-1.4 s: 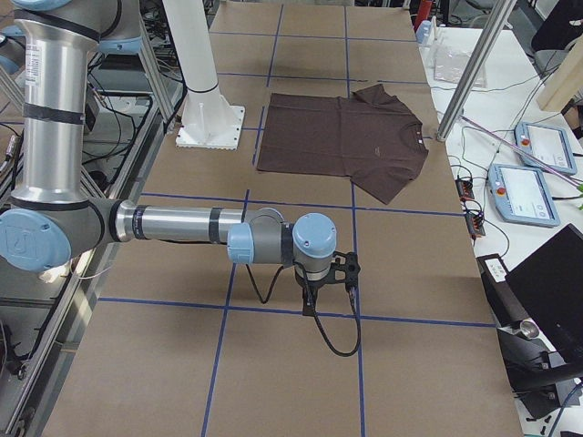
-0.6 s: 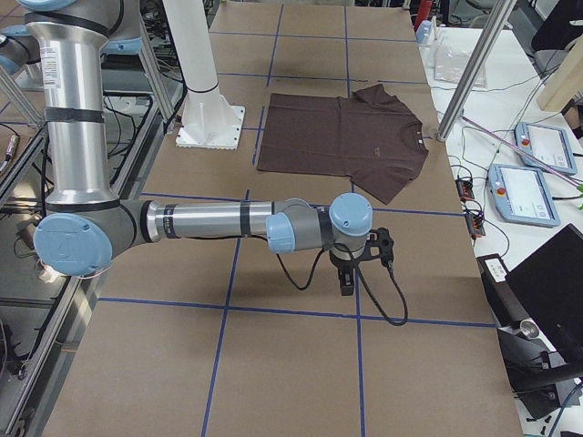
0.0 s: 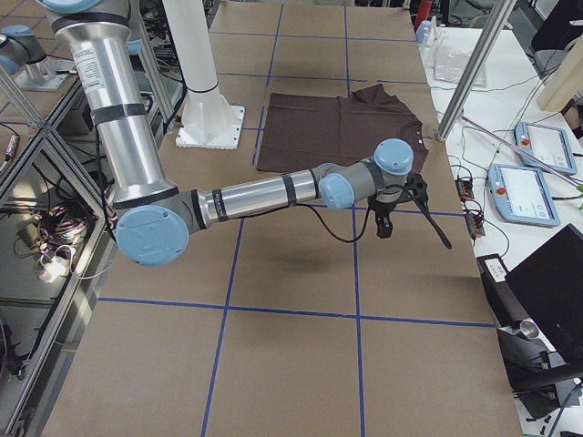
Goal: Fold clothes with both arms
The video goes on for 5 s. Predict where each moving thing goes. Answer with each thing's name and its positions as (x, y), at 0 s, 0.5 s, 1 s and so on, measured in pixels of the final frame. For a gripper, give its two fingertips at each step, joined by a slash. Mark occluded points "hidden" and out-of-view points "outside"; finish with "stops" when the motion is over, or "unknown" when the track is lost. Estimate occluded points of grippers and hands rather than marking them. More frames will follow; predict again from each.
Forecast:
robot's right gripper: (374, 208)/(380, 235) (387, 184)/(394, 208) (388, 185)/(392, 206) (383, 189)/(387, 209) (384, 187)/(388, 206) (382, 191)/(386, 208) (385, 194)/(386, 201) (391, 181)/(391, 181) (393, 148)/(393, 149) (385, 139)/(385, 140) (382, 133)/(384, 142)

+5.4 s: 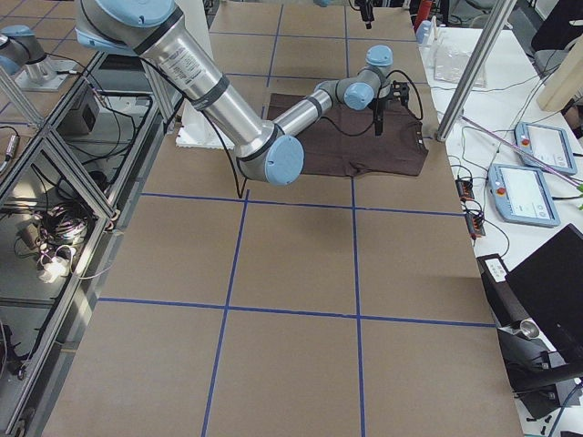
robot's left gripper: (371, 21)/(369, 28) (368, 60)/(369, 68) (373, 76)/(375, 86) (375, 79)/(377, 89) (377, 80)/(378, 89) (378, 82)/(380, 90) (378, 82)/(380, 91) (378, 84)/(380, 91) (380, 88)/(380, 88) (386, 84)/(386, 84) (384, 94)/(384, 94)

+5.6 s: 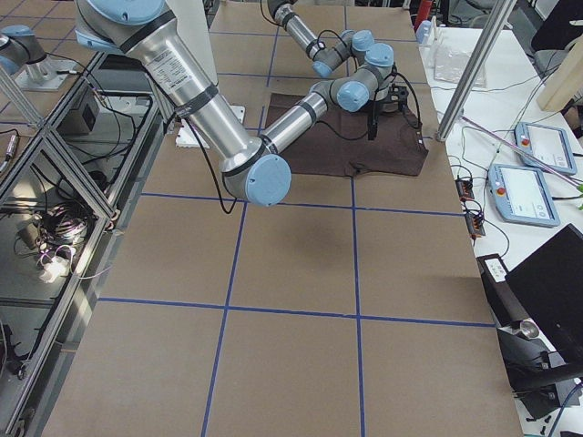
robot's left gripper: (379, 108)/(379, 109) (380, 109)/(381, 111) (377, 103)/(380, 111) (364, 83)/(364, 93) (347, 63)/(347, 72) (344, 59)/(343, 68) stops
robot's right gripper: (371, 121)/(371, 139) (371, 120)/(371, 139) (368, 121)/(368, 140) (341, 138)/(339, 156) (297, 144)/(292, 161) (267, 155)/(261, 172) (264, 157)/(258, 173) (263, 158)/(257, 173) (263, 161)/(257, 175) (262, 163)/(258, 176) (260, 168)/(258, 172)

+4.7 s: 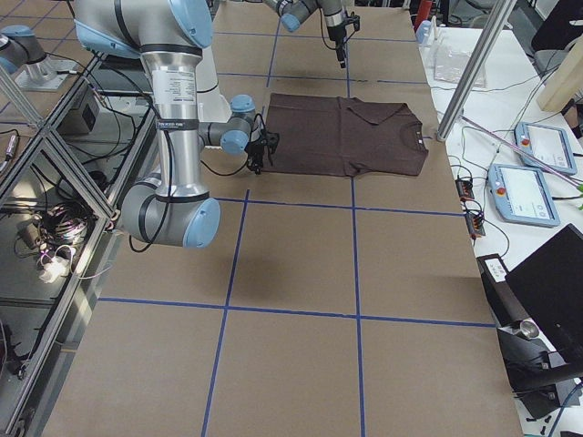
robot's left gripper: (344, 59)/(343, 68) (344, 59)/(343, 68) (339, 58)/(339, 67) (298, 70)/(304, 77) (275, 84)/(281, 92) (266, 89)/(272, 98) (264, 91)/(270, 100) (265, 92)/(270, 100) (267, 93)/(272, 100) (270, 96)/(271, 98) (271, 96)/(271, 96)
robot's right gripper: (261, 166)/(258, 174) (259, 169)/(259, 170) (262, 164)/(262, 164) (266, 159)/(265, 160) (267, 158)/(267, 158) (269, 154)/(269, 154) stops

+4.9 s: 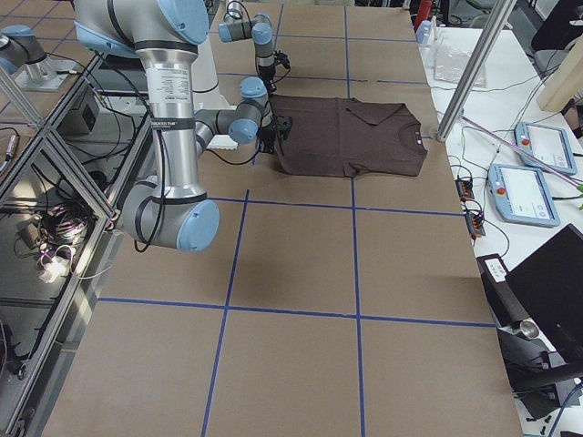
dark brown T-shirt: (343, 137) (334, 136) (326, 135) (317, 135) (325, 136) (333, 137) (340, 137) (347, 137) (350, 137) (353, 137) (356, 137)
robot's left gripper: (271, 96)/(271, 97) (273, 92)/(273, 92) (269, 85)/(269, 85) (250, 71)/(251, 71) (258, 70)/(258, 70) (299, 70)/(299, 70) (330, 73)/(330, 73) (348, 80)/(348, 80) (368, 86)/(369, 86) (380, 84)/(380, 84) (384, 85)/(384, 85)
robot's right gripper: (272, 153)/(272, 153) (273, 150)/(272, 151) (257, 145)/(257, 146) (243, 136)/(242, 136) (263, 139)/(263, 139) (301, 141)/(301, 141) (332, 142)/(332, 143) (355, 149)/(355, 149) (368, 160)/(368, 160) (382, 161)/(382, 162) (386, 158)/(385, 158)

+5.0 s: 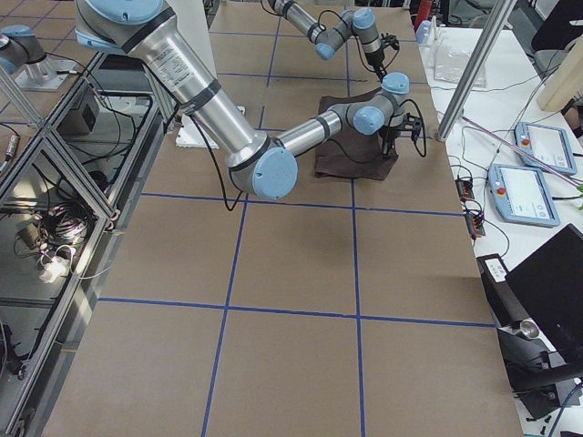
dark brown T-shirt: (356, 137) (356, 139) (356, 140) (356, 140) (356, 140) (353, 142) (341, 148) (330, 154) (301, 162) (281, 168) (281, 168)
robot's left gripper: (384, 85)/(384, 85) (384, 85)/(385, 87) (381, 78)/(387, 87) (378, 72)/(384, 81) (377, 71)/(383, 79) (376, 70)/(382, 78) (376, 70)/(381, 78) (376, 68)/(381, 76) (370, 66)/(375, 73) (355, 75)/(359, 82) (306, 104)/(312, 112)
robot's right gripper: (386, 158)/(385, 158) (385, 155)/(385, 156) (376, 154)/(374, 169) (336, 156)/(331, 173) (322, 158)/(317, 175) (322, 165)/(318, 178) (319, 170)/(318, 171) (289, 176)/(289, 177) (224, 172)/(224, 172) (224, 153)/(218, 165) (274, 126)/(265, 145)

